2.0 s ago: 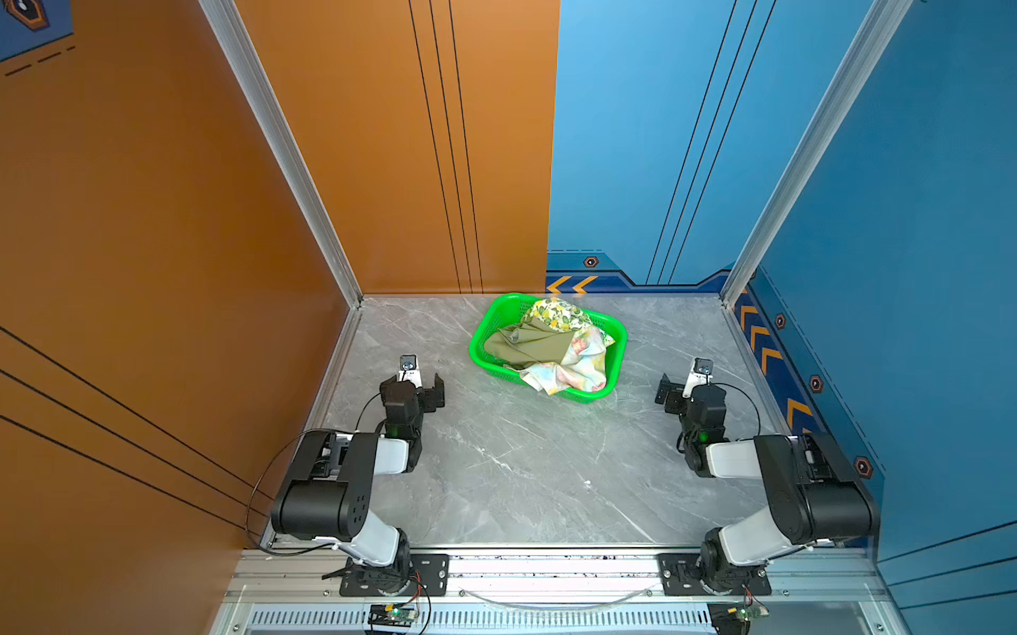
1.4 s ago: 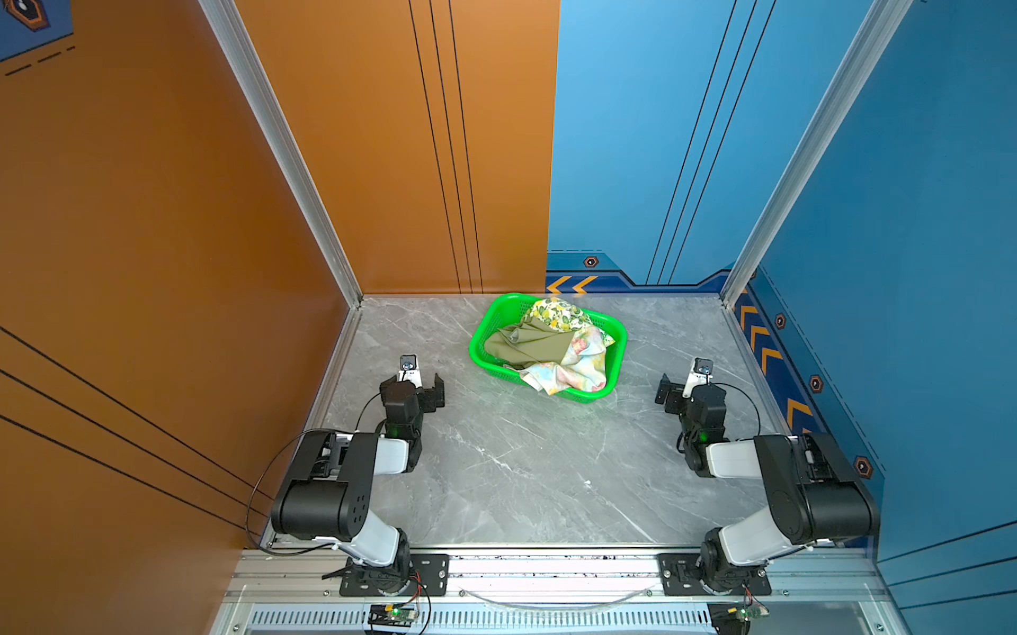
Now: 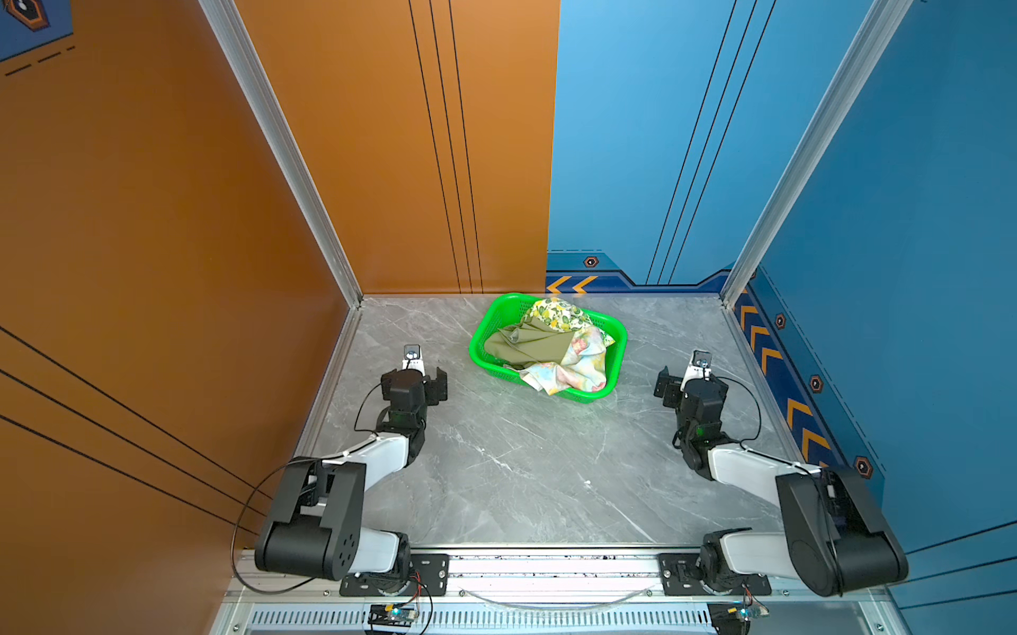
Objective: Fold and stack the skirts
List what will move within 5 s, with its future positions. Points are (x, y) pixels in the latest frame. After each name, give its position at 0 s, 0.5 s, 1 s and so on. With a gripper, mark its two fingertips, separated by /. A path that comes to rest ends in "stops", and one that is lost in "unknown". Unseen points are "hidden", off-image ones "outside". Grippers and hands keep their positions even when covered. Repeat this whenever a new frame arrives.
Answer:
green plastic basket: (548, 346) (548, 346) (540, 344) (498, 333) (443, 321) (431, 319) stops
olive green skirt: (531, 344) (531, 344) (523, 342) (480, 330) (426, 318) (415, 316) stops
green floral skirt: (556, 316) (556, 316) (549, 314) (508, 303) (459, 294) (450, 292) stops
pastel patterned skirt: (572, 365) (572, 365) (563, 363) (515, 350) (458, 336) (447, 333) stops
robot's left gripper: (399, 371)/(438, 370) (413, 351)/(453, 349) (421, 357)/(459, 355) (405, 353)/(445, 350) (403, 355)/(443, 351) (428, 352)/(467, 352) (476, 339)/(508, 345) (480, 331)/(504, 336) (475, 312)/(502, 315) (419, 279)/(450, 274) (389, 297)/(417, 287)
robot's right gripper: (667, 368)/(708, 376) (634, 350)/(665, 361) (595, 358)/(615, 362) (542, 344)/(560, 344) (478, 323)/(502, 322) (537, 302)/(563, 307) (605, 339)/(635, 344) (603, 359)/(631, 364) (593, 357)/(621, 360) (582, 365)/(610, 364) (569, 362)/(597, 361)

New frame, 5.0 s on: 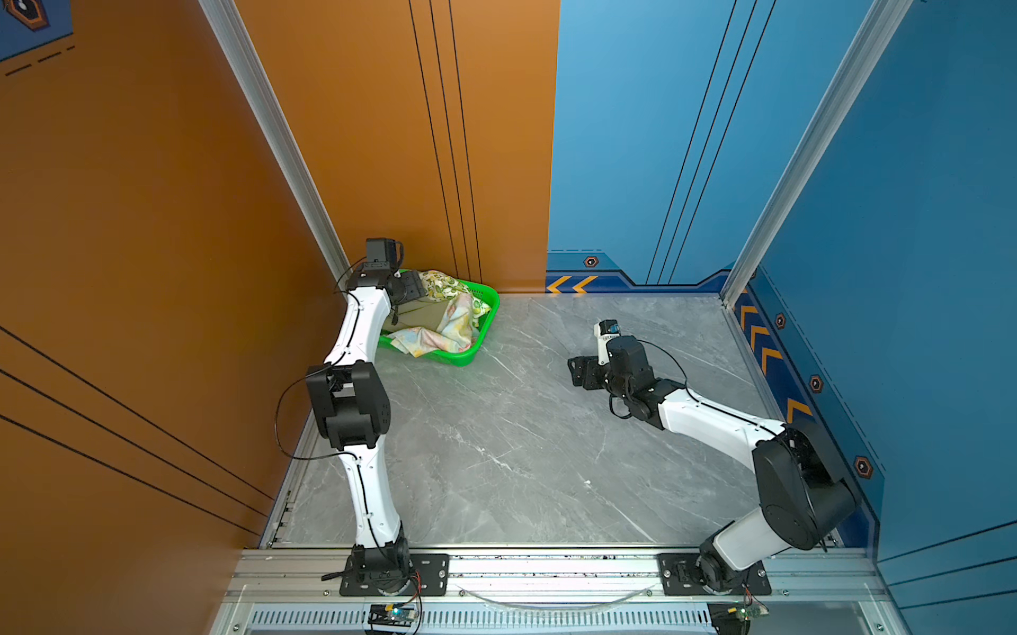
olive green skirt: (410, 314) (410, 314) (413, 308) (420, 293) (450, 262) (599, 330) (575, 376) (566, 394) stops
robot's left gripper: (389, 297)/(417, 287) (391, 310)/(409, 298) (401, 289)/(401, 289) (398, 226)/(399, 225) (447, 165)/(447, 165) (575, 192)/(575, 192) (485, 306)/(500, 298) (488, 327)/(513, 323) (550, 378)/(574, 392) (602, 398)/(618, 419) (595, 387)/(610, 403)
robot's right gripper: (569, 362)/(597, 361) (559, 363)/(586, 360) (558, 358)/(586, 355) (572, 346)/(601, 344) (603, 330)/(633, 332) (665, 331)/(694, 347) (669, 350)/(698, 366) (631, 391)/(660, 403) (643, 386)/(669, 401) (665, 391)/(687, 412) (665, 393)/(687, 413)

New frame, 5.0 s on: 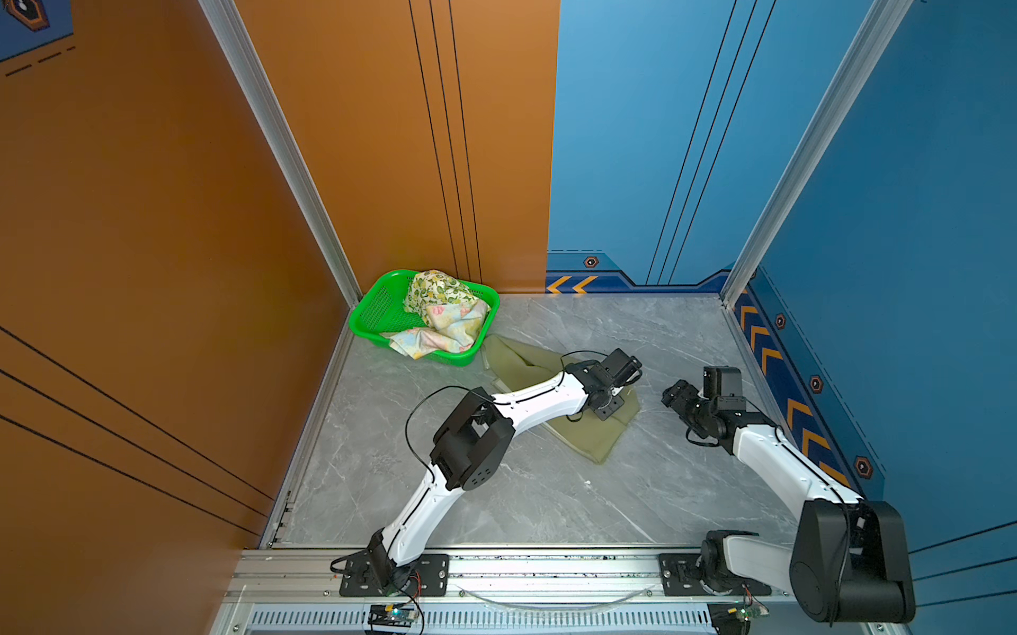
olive green skirt: (566, 394) (566, 394) (573, 392) (581, 389) (586, 386) (568, 399) (561, 405) (561, 405) (590, 417) (606, 425) (603, 424)
robot's left gripper: (595, 387)/(610, 403) (598, 374)/(598, 375) (590, 336)/(591, 337) (600, 272)/(600, 272) (529, 358)/(530, 358) (511, 422)/(512, 422) (509, 423)/(510, 423) (508, 421)/(509, 421) (515, 408)/(516, 408) (546, 387)/(547, 388) (525, 342)/(549, 346)
robot's right gripper: (665, 393)/(687, 413) (651, 391)/(674, 409) (639, 388)/(662, 404) (664, 341)/(686, 358) (644, 374)/(669, 386) (617, 455)/(642, 458) (605, 480)/(627, 480) (603, 477)/(610, 478) (636, 411)/(637, 412) (718, 367)/(718, 367) (647, 334)/(664, 345)

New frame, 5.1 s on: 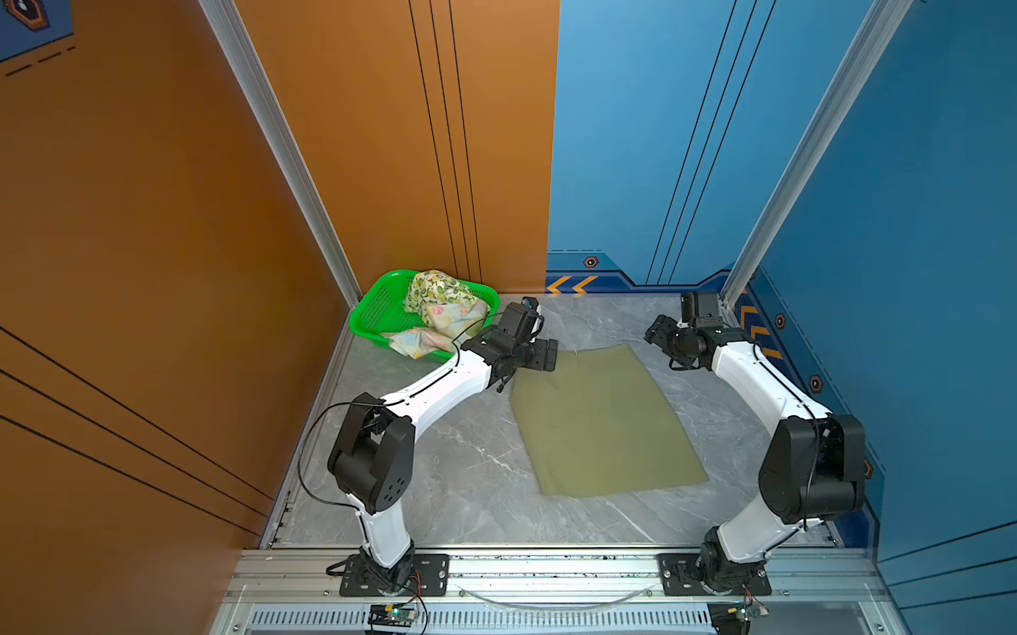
olive green skirt: (602, 424) (602, 424) (602, 424) (602, 424) (600, 412) (601, 404) (600, 406) (587, 392) (597, 425) stops
robot's left gripper: (524, 345)/(557, 351) (516, 377)/(554, 385) (502, 422)/(541, 431) (501, 426)/(539, 436) (501, 424)/(540, 433) (508, 428)/(547, 441) (520, 436)/(558, 453) (515, 436)/(553, 451) (499, 435)/(538, 444) (500, 434)/(540, 442) (502, 397)/(541, 402)
robot's right gripper: (647, 332)/(670, 348) (651, 375)/(680, 392) (657, 415)/(689, 430) (677, 441)/(706, 460) (681, 435)/(681, 436) (659, 337)/(659, 337) (627, 293)/(627, 293) (658, 333)/(661, 334) (680, 382)/(724, 404) (641, 380)/(671, 394) (624, 391)/(641, 399)

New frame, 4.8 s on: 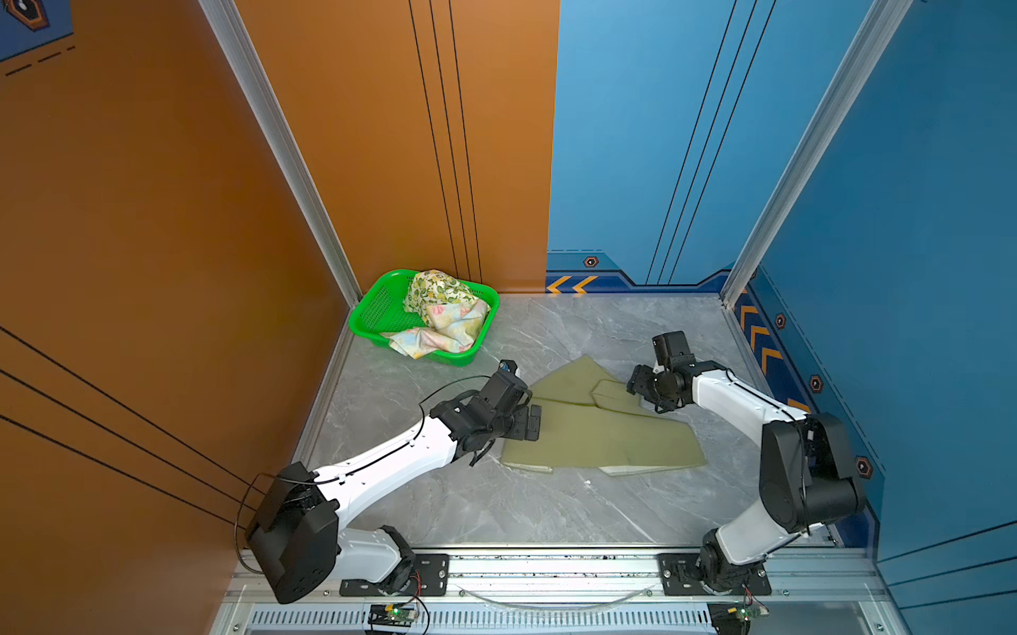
olive green skirt: (597, 425) (585, 430) (572, 441) (572, 441) (573, 440) (584, 409) (585, 414) (585, 415) (578, 412) stops
robot's left gripper: (498, 413)/(538, 418) (514, 370)/(552, 376) (526, 370)/(559, 379) (547, 366)/(572, 375) (560, 374)/(561, 375) (587, 336)/(588, 336) (548, 419)/(548, 420) (540, 391)/(541, 391) (543, 364)/(544, 364) stops
robot's right gripper: (629, 385)/(652, 397) (612, 392)/(617, 394) (598, 401)/(618, 404) (607, 395)/(628, 398) (622, 388)/(643, 393) (632, 369)/(654, 376) (647, 390)/(676, 401) (627, 434)/(655, 440) (610, 436)/(638, 437) (596, 439)/(623, 437) (606, 425)/(606, 424)

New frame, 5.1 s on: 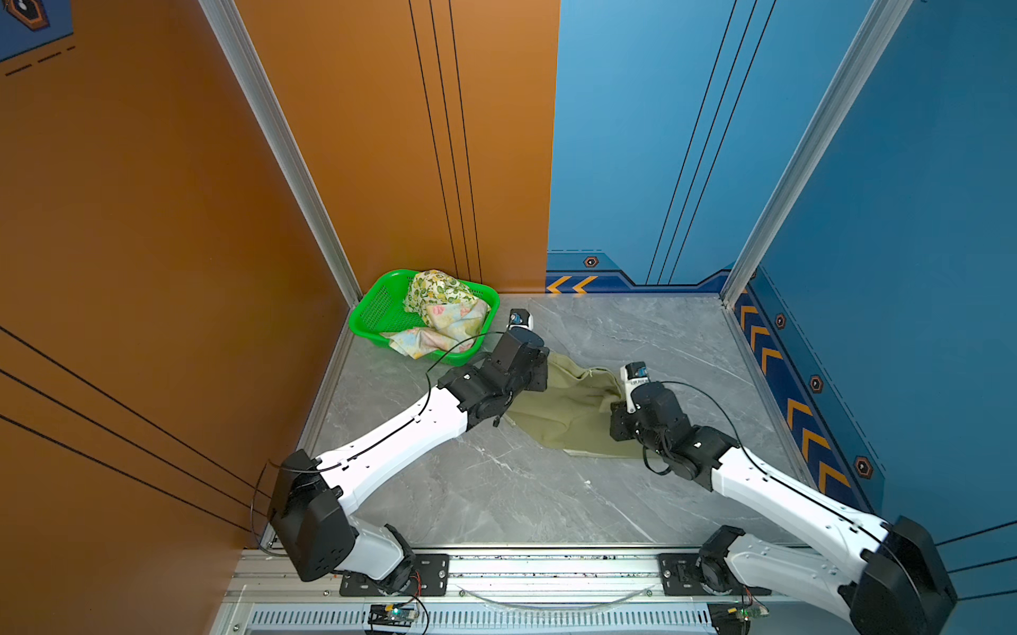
olive green skirt: (575, 406) (588, 403) (575, 433) (558, 446) (558, 446) (557, 446) (553, 444) (539, 451) (532, 455) (560, 442) (594, 427)
robot's left gripper: (534, 359)/(535, 359) (513, 366)/(513, 366) (501, 340)/(502, 340) (478, 364)/(512, 363) (472, 412)/(506, 412) (463, 449)/(491, 449) (480, 457)/(482, 457) (483, 455)/(483, 455) (480, 458)/(480, 458) (521, 467)/(522, 467) (565, 464)/(591, 469)
robot's right gripper: (613, 406)/(613, 406) (684, 361)/(684, 361) (647, 349)/(648, 349) (622, 349)/(654, 352) (585, 396)/(610, 392) (594, 401)/(595, 401) (590, 385)/(590, 385) (529, 382)/(529, 382) (515, 394)/(545, 391) (610, 360)/(645, 369) (626, 376)/(663, 385)

